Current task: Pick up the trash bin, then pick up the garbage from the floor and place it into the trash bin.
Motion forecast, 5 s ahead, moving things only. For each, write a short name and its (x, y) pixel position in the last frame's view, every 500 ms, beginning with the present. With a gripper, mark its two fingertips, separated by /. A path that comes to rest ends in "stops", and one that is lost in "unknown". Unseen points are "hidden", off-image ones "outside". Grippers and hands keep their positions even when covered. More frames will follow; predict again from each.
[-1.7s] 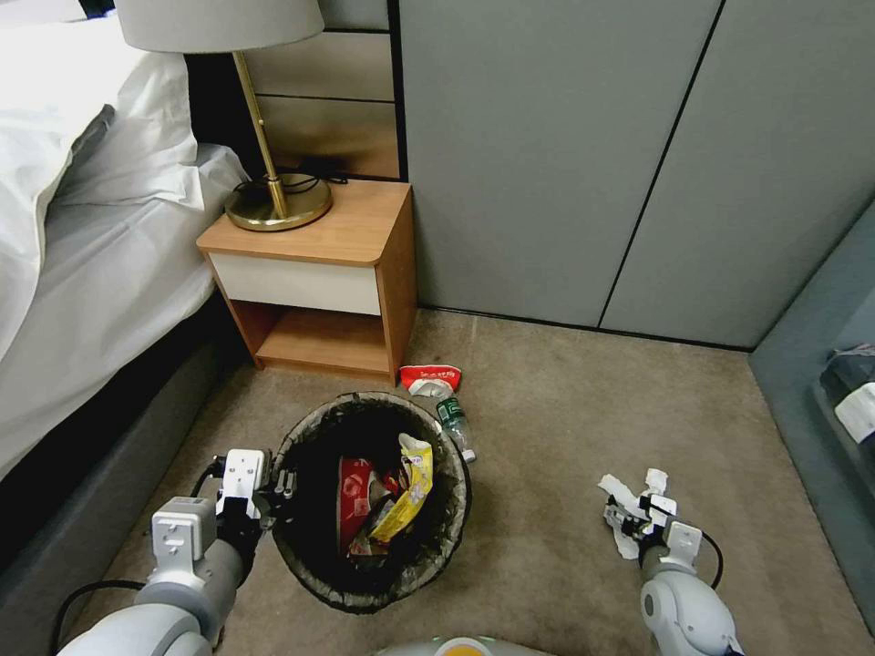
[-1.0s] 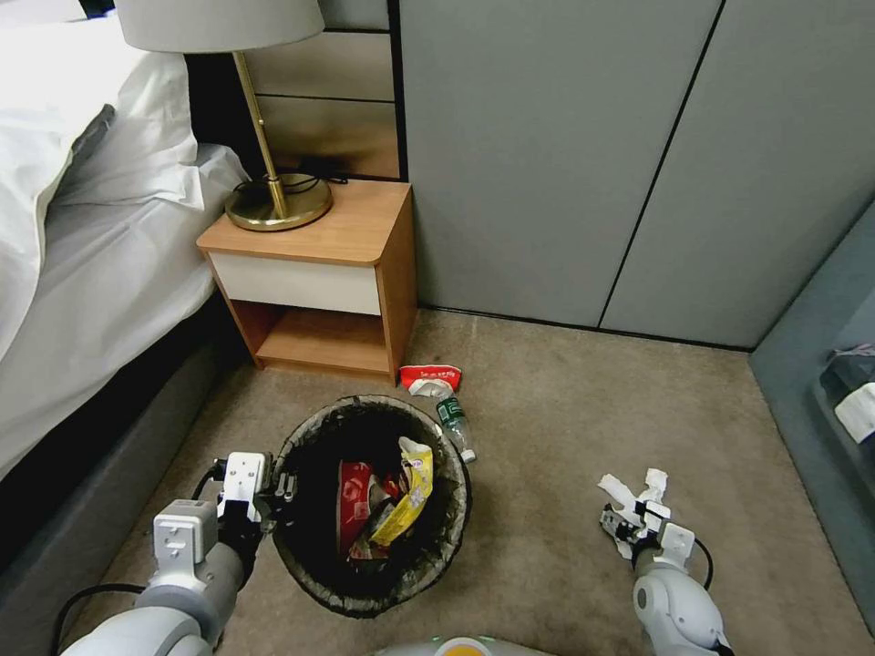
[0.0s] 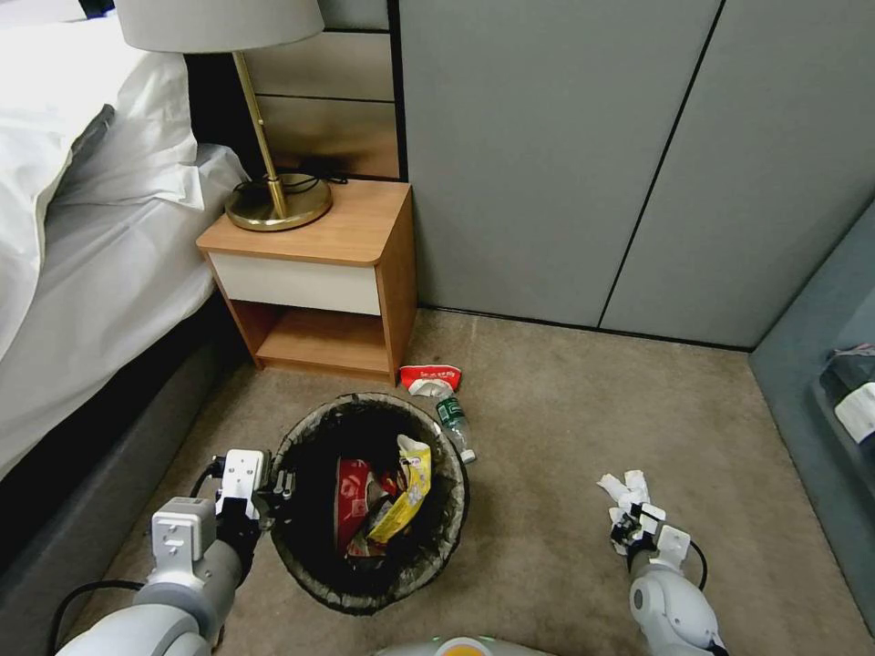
black-lined trash bin: (369, 503) (369, 505) (368, 507) (368, 508) (368, 504) (371, 501) (373, 500) (379, 498) (381, 495) stops
crumpled white tissue: (626, 510) (632, 444) (638, 378) (622, 325) (522, 337) (437, 395) (407, 432) (387, 460) (400, 465) (395, 487) (394, 490)
robot's left gripper: (292, 450)/(293, 450) (292, 453)/(293, 453) (294, 453)/(295, 453) (291, 454)/(292, 454) (291, 449)/(292, 449) (292, 448)/(294, 448) (296, 447)/(297, 447) (302, 446)/(303, 446) (304, 441)/(305, 442) stops
robot's right gripper: (626, 516)/(626, 516) (643, 504)/(643, 504) (687, 414)/(687, 414) (613, 330)/(613, 330) (518, 346)/(518, 347) (438, 413)/(438, 413) (401, 453)/(401, 453) (379, 484)/(379, 484) (407, 460)/(381, 487) (434, 431)/(379, 489) (467, 384)/(405, 444)

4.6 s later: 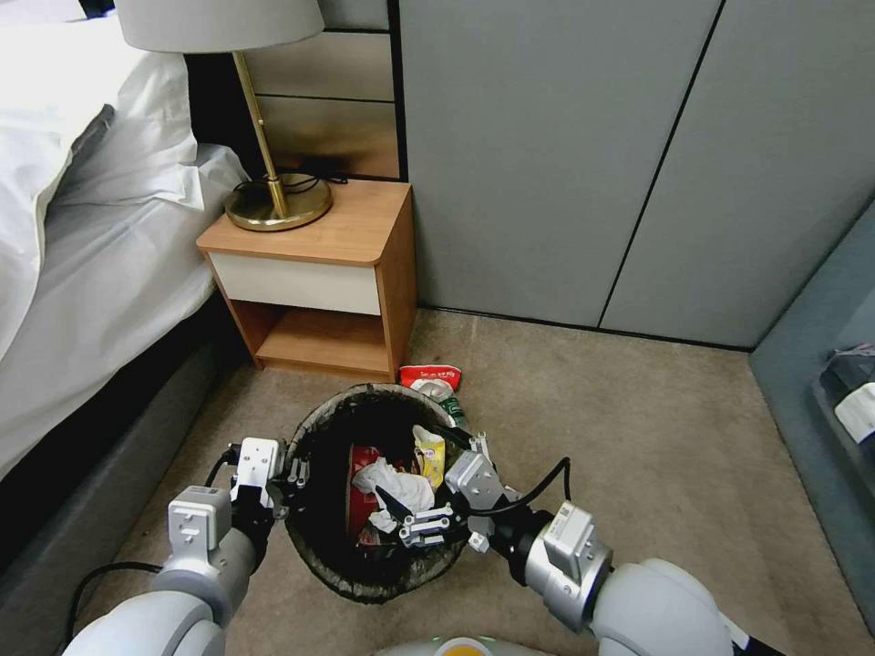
black-lined trash bin: (383, 492) (383, 489) (383, 486) (382, 487) (382, 490) (381, 492) (379, 492) (373, 491) (366, 493) (360, 497) (358, 497)
crumpled white tissue: (392, 492) (395, 490) (397, 487) (396, 488) (394, 490) (392, 492) (390, 492) (385, 491) (379, 493) (372, 497) (370, 496)
plastic bottle with green label: (453, 420) (454, 420) (455, 420) (466, 421) (479, 423) (492, 425) (512, 427) (522, 429) stops
crushed red and white paper bowl: (431, 380) (432, 380) (433, 380) (445, 380) (459, 380) (473, 380) (494, 382) (505, 383) stops
robot's left gripper: (306, 438)/(307, 438) (305, 435)/(306, 435) (304, 432)/(305, 432) (305, 431)/(306, 431) (305, 434)/(306, 434) (303, 440)/(304, 440) (301, 442)/(302, 442) (298, 439)/(299, 439) (288, 444)/(289, 444) (281, 449)/(281, 449) (274, 448)/(275, 448)
robot's right gripper: (436, 429)/(380, 489) (491, 366)/(427, 417) (623, 317)/(549, 334) (690, 378)/(611, 380) (698, 389)/(619, 390) (707, 398)/(629, 397) (702, 403)/(626, 402) (697, 407)/(622, 405) (639, 411)/(580, 409) (585, 398)/(537, 395) (571, 409)/(527, 409)

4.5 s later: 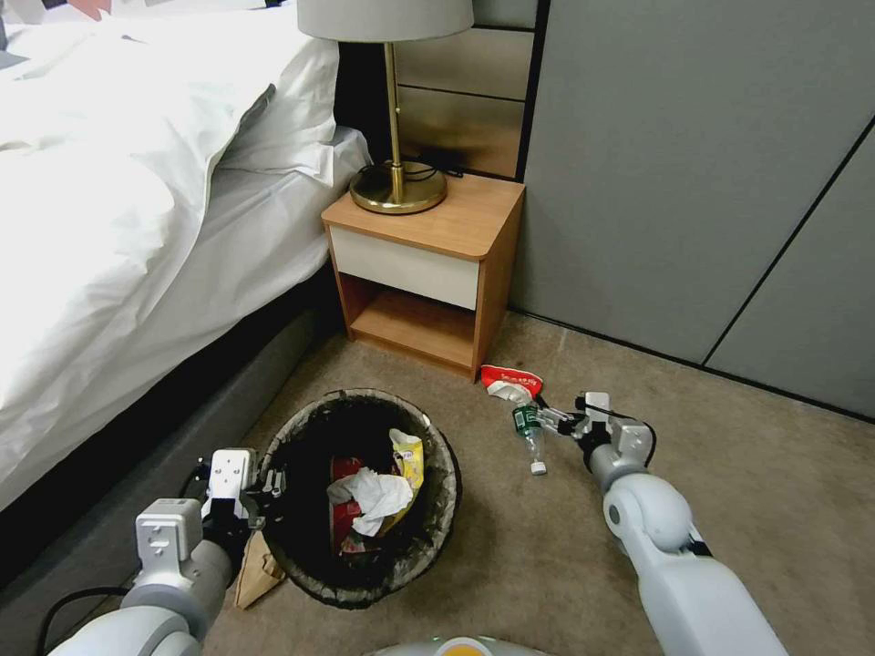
black-lined trash bin: (360, 497) (358, 497) (356, 496) (356, 495) (357, 493) (361, 493) (370, 485) (370, 489) stops
crumpled white tissue: (372, 497) (370, 496) (369, 495) (368, 494) (369, 492) (373, 492) (383, 484) (381, 487) (383, 487) stops
plastic bottle with green label: (528, 430) (528, 430) (529, 430) (531, 430) (536, 428) (563, 381) (551, 323) (463, 332) (398, 402) (377, 445) (356, 489)
robot's left gripper: (281, 449)/(281, 449) (274, 448)/(275, 448) (277, 449)/(278, 449) (278, 446)/(279, 446) (278, 444)/(279, 445) (283, 442)/(284, 442) (294, 432)/(295, 432) (294, 436)/(295, 436) stops
robot's right gripper: (585, 398)/(537, 395) (571, 409)/(527, 409) (563, 431)/(521, 433) (552, 437)/(518, 440) (541, 436)/(529, 437) (567, 389)/(556, 390) (553, 334)/(540, 338) (479, 345)/(465, 354) (406, 421)/(394, 434) (373, 465)/(357, 486) (403, 431)/(356, 489)

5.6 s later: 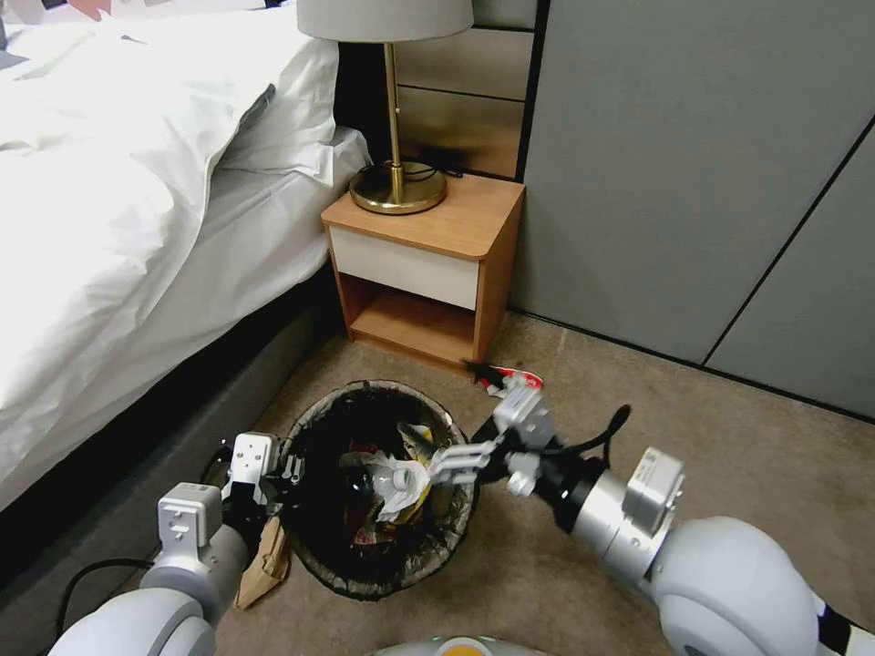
black-lined trash bin: (377, 489) (373, 482) (366, 484) (368, 483) (368, 482) (367, 485) (361, 490) (356, 495) stops
crumpled white tissue: (392, 485) (388, 478) (383, 481) (384, 481) (384, 479) (383, 481) (378, 487) (373, 492) (371, 494) stops
plastic bottle with green label: (369, 481) (365, 476) (360, 480) (361, 478) (361, 477) (360, 480) (355, 486) (351, 491) stops
crushed red and white paper bowl: (511, 384) (511, 384) (511, 384) (513, 390) (516, 403) stops
robot's left gripper: (302, 434)/(303, 434) (295, 430)/(296, 430) (287, 435)/(288, 435) (287, 436)/(288, 436) (287, 434)/(288, 434) (287, 438)/(288, 438) (285, 447)/(286, 447) (277, 450)/(278, 450) (275, 454)/(276, 454) stops
robot's right gripper: (460, 366)/(398, 425) (634, 333)/(557, 351) (700, 360)/(613, 363) (701, 366)/(615, 366) (689, 373)/(606, 372) (668, 378)/(593, 382) (621, 388)/(568, 404) (594, 393)/(551, 408) (576, 405)/(538, 423) (544, 390)/(508, 411) (530, 396)/(496, 418)

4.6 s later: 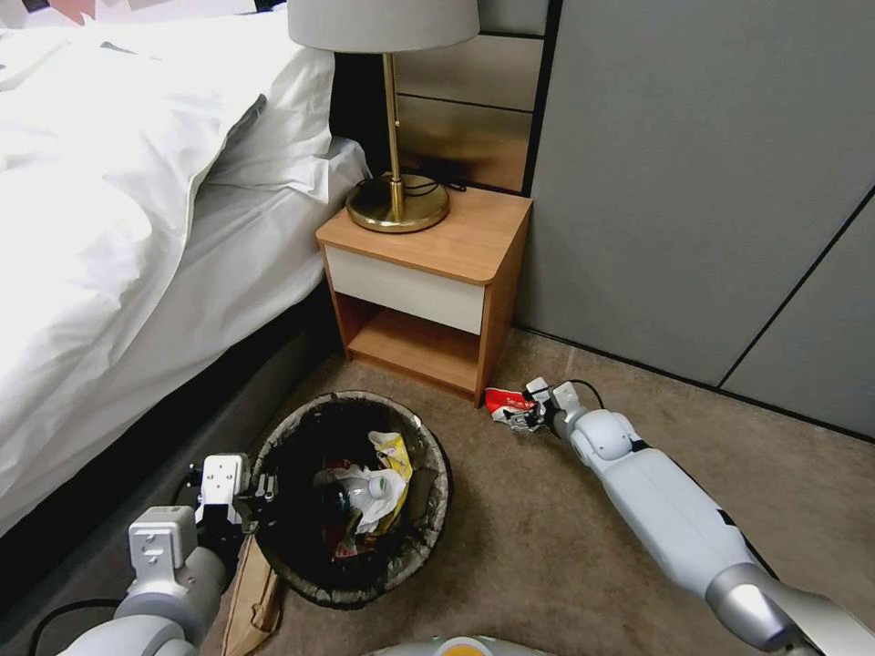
crushed red and white paper bowl: (518, 409) (516, 410) (516, 409) (517, 407) (526, 401) (565, 377) (546, 335) (436, 331) (352, 389) (351, 451) (358, 499)
robot's right gripper: (540, 390)/(505, 411) (530, 397)/(497, 419) (529, 402)/(505, 417) (520, 407)/(514, 410) (521, 403)/(521, 403) (575, 375)/(575, 375) (575, 340)/(575, 340) (474, 313)/(474, 313) (363, 387)/(363, 387) (374, 427)/(370, 433) (393, 418)/(363, 465)

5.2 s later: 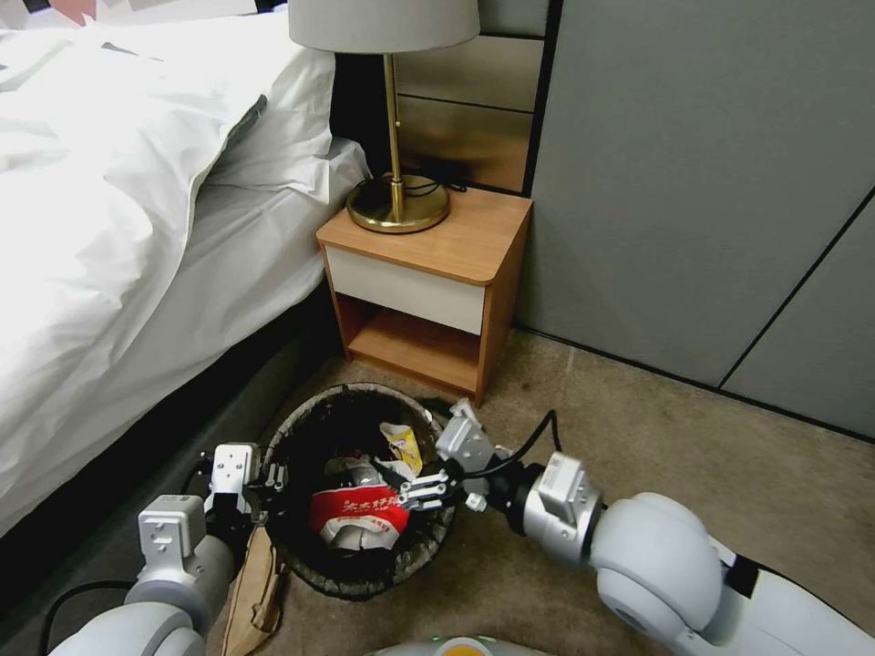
robot's right gripper: (419, 400)/(375, 460) (472, 347)/(412, 407) (605, 333)/(533, 363) (665, 395)/(586, 407) (672, 399)/(591, 409) (673, 402)/(592, 412) (674, 402)/(594, 412) (672, 406)/(595, 417) (676, 410)/(600, 421) (678, 416)/(603, 427) (680, 418)/(606, 429)

